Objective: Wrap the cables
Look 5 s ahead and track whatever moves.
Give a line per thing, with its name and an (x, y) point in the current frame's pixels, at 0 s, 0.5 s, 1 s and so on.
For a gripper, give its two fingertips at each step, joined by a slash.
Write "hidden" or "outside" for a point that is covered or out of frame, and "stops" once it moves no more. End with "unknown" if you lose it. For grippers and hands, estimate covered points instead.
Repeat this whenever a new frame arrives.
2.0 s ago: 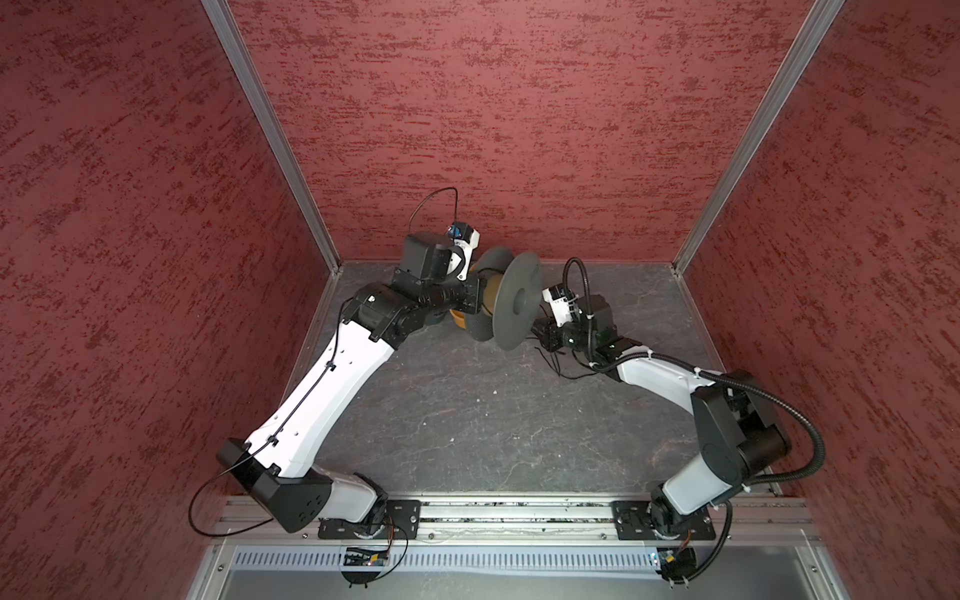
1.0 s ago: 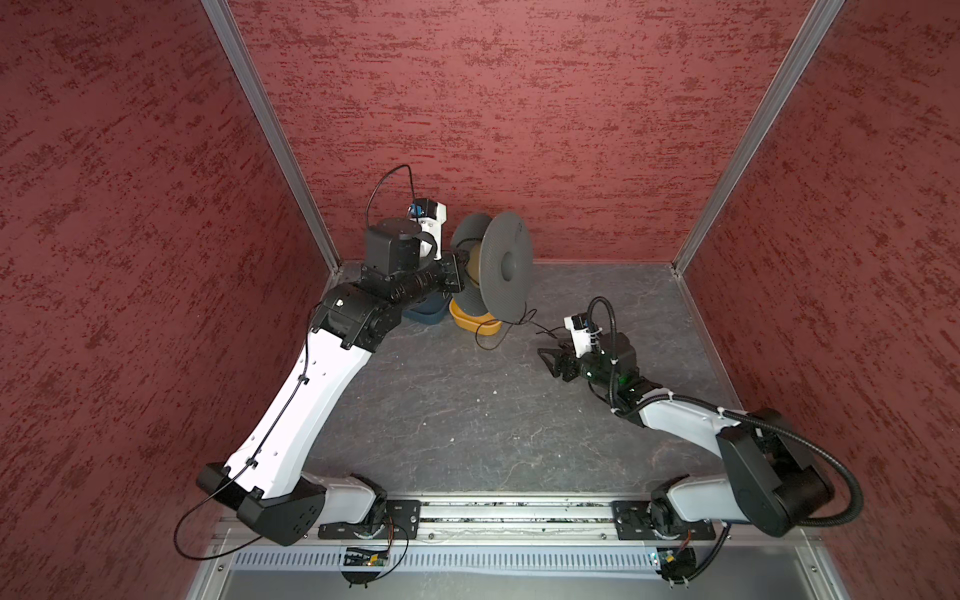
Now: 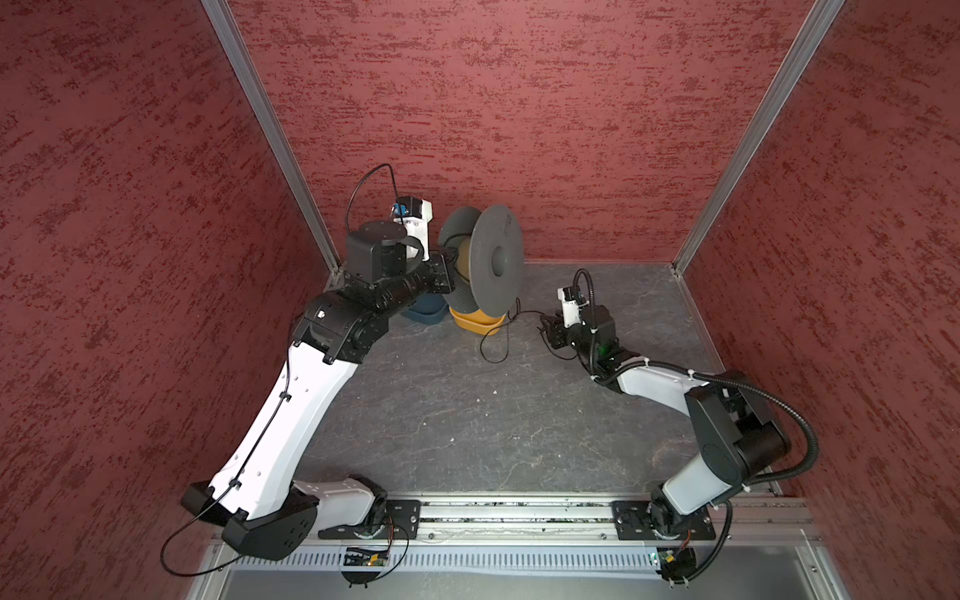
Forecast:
grey spool with brown core: (482, 259) (475, 259) (474, 258) (473, 256) (466, 256) (454, 256) (440, 255) (445, 258) (426, 258) (429, 259) (436, 261)
thin black cable: (513, 327) (513, 324) (505, 328) (502, 328) (521, 318) (537, 313) (540, 312) (567, 323) (615, 341) (569, 345) (546, 346)
robot's left gripper: (455, 252)/(456, 252) (449, 251)/(450, 251) (449, 252)/(450, 252) (450, 250)/(452, 250) (447, 250)/(448, 250) (430, 250)/(432, 250) (418, 248)/(419, 248) (420, 250)/(422, 250) (404, 250)/(405, 250) (408, 252)/(410, 252) (413, 254)/(414, 254)
robot's right gripper: (543, 316)/(557, 313) (548, 313)/(569, 309) (521, 340)/(535, 335) (492, 340)/(507, 338) (503, 331)/(520, 334) (560, 339)/(579, 345) (608, 328)/(629, 340) (659, 333)/(683, 356) (684, 343)/(707, 373) (642, 321)/(672, 340) (606, 323)/(635, 336)

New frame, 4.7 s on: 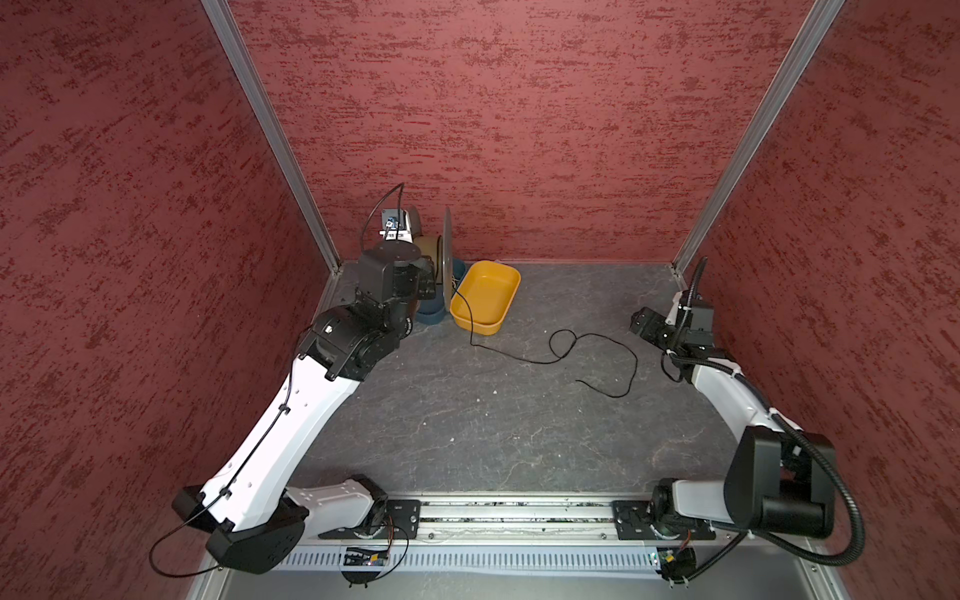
grey spool with brown core: (430, 259) (439, 262) (448, 265) (458, 265) (466, 267) (463, 264) (462, 266) (474, 291) (483, 304) (497, 312) (495, 298)
thin black cable: (547, 346) (545, 346) (542, 345) (544, 343) (545, 341) (547, 340) (551, 342) (558, 348) (557, 346) (570, 354) (546, 351)
robot's left gripper: (410, 253)/(412, 253) (415, 255)/(416, 255) (426, 258)/(428, 258) (437, 259)/(439, 259) (444, 261)/(446, 261) (431, 255)/(433, 255) (446, 257)/(447, 257) (457, 273)/(458, 273) (470, 294)/(472, 295) (489, 300)/(490, 300) (487, 299)/(488, 300)
robot's right gripper: (634, 316)/(664, 333) (579, 335)/(604, 342) (518, 354)/(543, 343) (481, 362)/(503, 342) (475, 347)/(498, 330) (486, 346)/(487, 345) (472, 368)/(473, 367) (494, 327)/(495, 326) (522, 293)/(524, 292) (534, 282)/(536, 281) (542, 299)/(545, 298)

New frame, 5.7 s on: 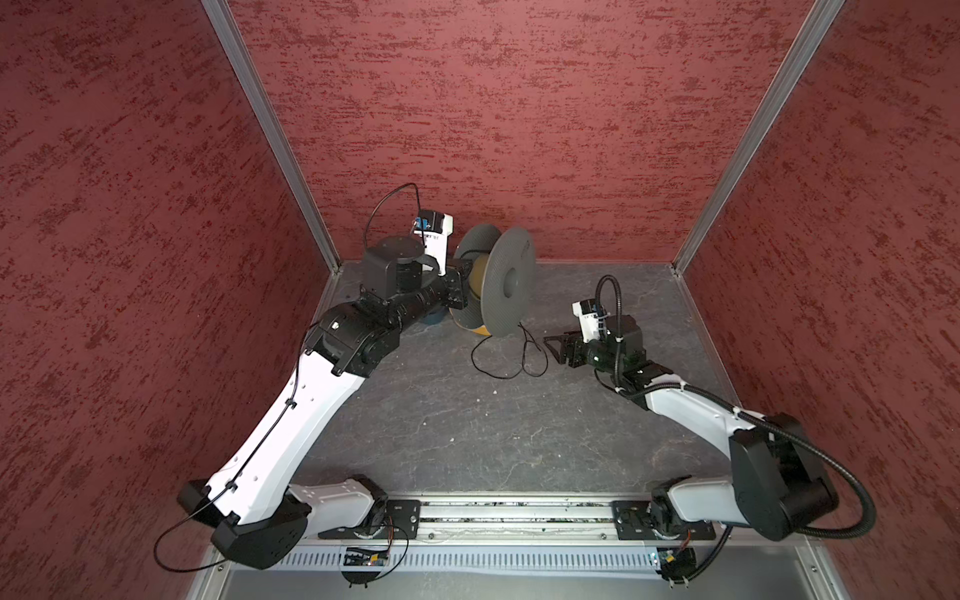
grey spool with brown core: (494, 279) (490, 279) (490, 279) (487, 282) (486, 282) (486, 283) (483, 283) (465, 290) (468, 294) (476, 297) (477, 295)
thin black cable: (511, 346) (513, 345) (510, 343) (515, 331) (516, 331) (515, 336) (509, 343) (511, 342) (507, 366) stops
robot's left gripper: (469, 263)/(471, 263) (468, 263)/(469, 263) (468, 262)/(469, 262) (463, 266)/(464, 266) (462, 267)/(464, 267) (464, 268)/(465, 268) (461, 268)/(462, 268) (439, 278)/(440, 278) (444, 279)/(446, 279) (452, 280)/(453, 280) (454, 278)/(455, 278)
robot's right gripper: (545, 339)/(564, 335) (555, 353)/(575, 351) (535, 345)/(556, 341) (531, 323)/(556, 322) (539, 327)/(568, 322) (539, 339)/(565, 331) (533, 336)/(559, 328) (556, 294)/(580, 301) (551, 319)/(572, 323) (509, 355)/(530, 344) (487, 367)/(506, 352)

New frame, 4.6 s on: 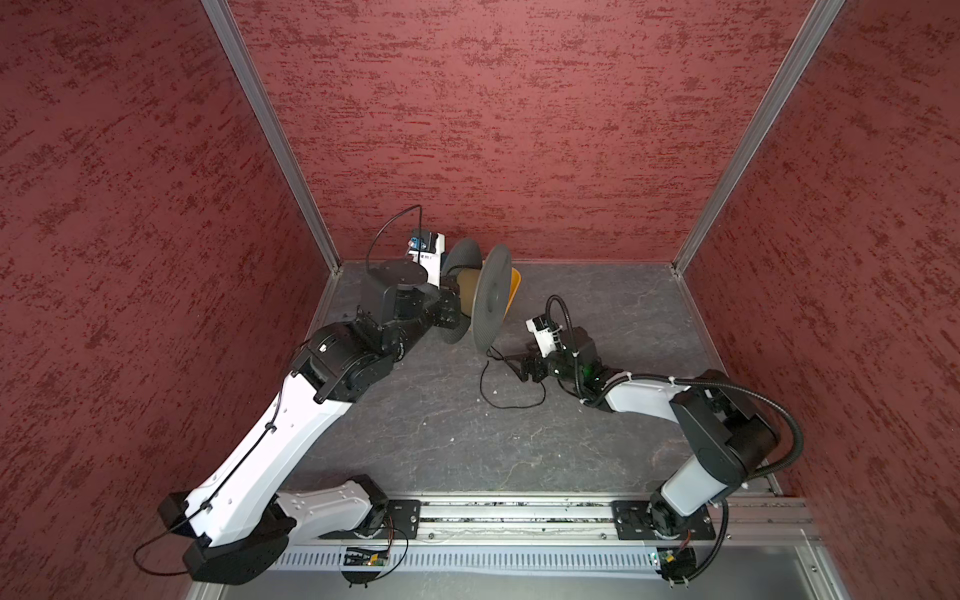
grey spool with brown core: (477, 297) (476, 294) (470, 289) (468, 287) (469, 288) (467, 298) (463, 308) (466, 314) (473, 317) (478, 317) (471, 299)
robot's left gripper: (453, 279)/(455, 279) (453, 278)/(454, 278) (441, 272)/(442, 272) (443, 271)/(445, 271) (446, 272)/(448, 272) (448, 278)/(449, 278) (441, 293)/(442, 293) (445, 299)/(446, 299) (459, 303)/(460, 303) (455, 300)/(456, 300) (441, 282)/(442, 282)
robot's right gripper: (505, 358)/(526, 346) (486, 365)/(503, 352) (500, 360)/(502, 359) (503, 367)/(524, 353) (508, 368)/(530, 357) (510, 371)/(531, 360) (500, 359)/(525, 341) (494, 372)/(515, 350) (477, 372)/(495, 351) (478, 362)/(493, 351) (505, 374)/(523, 364)

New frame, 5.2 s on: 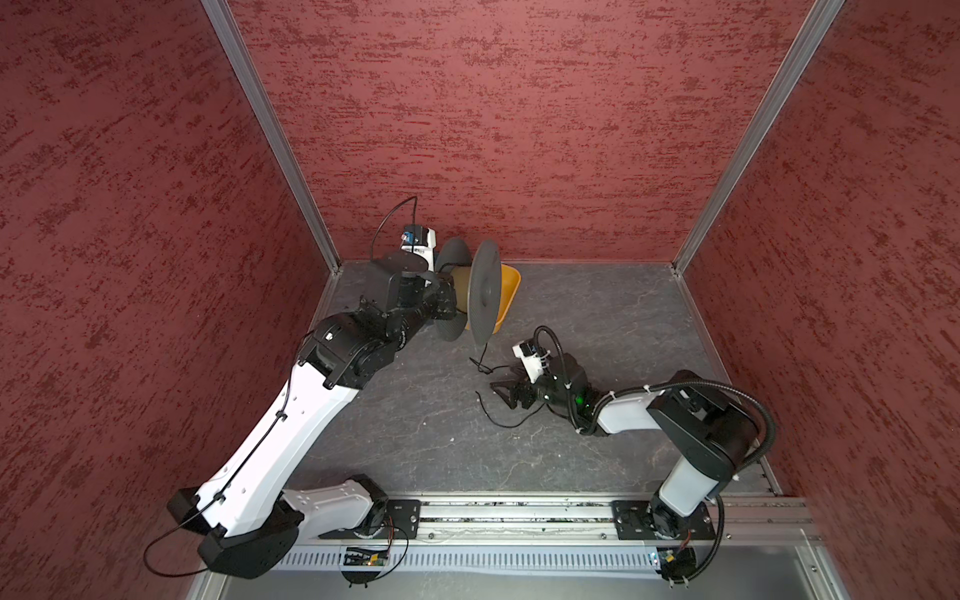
grey spool with brown core: (468, 291) (465, 288) (456, 277) (457, 275) (460, 276) (462, 280) (464, 299) (487, 315) (494, 322) stops
thin black cable: (504, 384) (502, 381) (496, 382) (495, 386) (494, 391) (498, 394) (516, 381) (535, 358) (540, 356) (536, 351) (531, 343)
robot's left gripper: (446, 277)/(447, 277) (442, 273)/(443, 273) (436, 265)/(437, 265) (433, 266)/(434, 266) (419, 259)/(420, 258) (446, 270)/(447, 270) (450, 285)/(451, 286) (476, 298)/(477, 298) (484, 304)/(485, 304) (479, 292)/(480, 292) (481, 290)/(482, 291)
robot's right gripper: (492, 384)/(510, 368) (472, 367)/(482, 358) (469, 372)/(470, 370) (481, 364)/(483, 363) (480, 383)/(482, 382) (472, 384)/(473, 382) (504, 334)/(506, 332) (534, 290)/(537, 289) (531, 304)/(542, 299) (541, 320)/(563, 315) (536, 334)/(556, 332)

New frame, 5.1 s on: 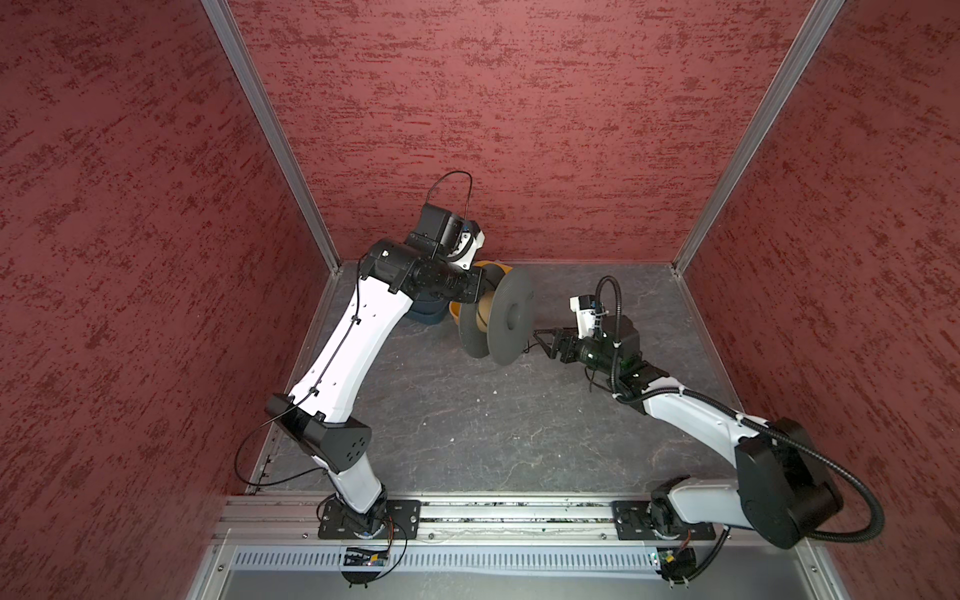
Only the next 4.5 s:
grey spool with brown core: (497, 313) (495, 313) (487, 312) (472, 312) (458, 309) (446, 307) (427, 307) (411, 309) (403, 315) (419, 309)
thin black cable: (530, 342) (525, 344) (521, 343) (519, 333) (522, 330) (538, 332) (545, 320) (530, 313) (527, 319) (525, 333)
robot's left gripper: (482, 290)/(483, 291) (478, 293)/(479, 293) (469, 292)/(470, 293) (453, 290)/(454, 290) (438, 290)/(439, 290) (422, 288)/(423, 288) (403, 289)/(405, 289) (386, 294)/(388, 294) (378, 299)/(379, 299) (390, 298)/(392, 298)
robot's right gripper: (533, 333)/(552, 332) (516, 344)/(534, 345) (511, 353)/(532, 355) (518, 354)/(541, 357) (539, 349)/(564, 354) (576, 339)/(602, 347) (588, 312)/(613, 320) (589, 320)/(616, 328) (596, 330)/(626, 339) (591, 336)/(619, 346)

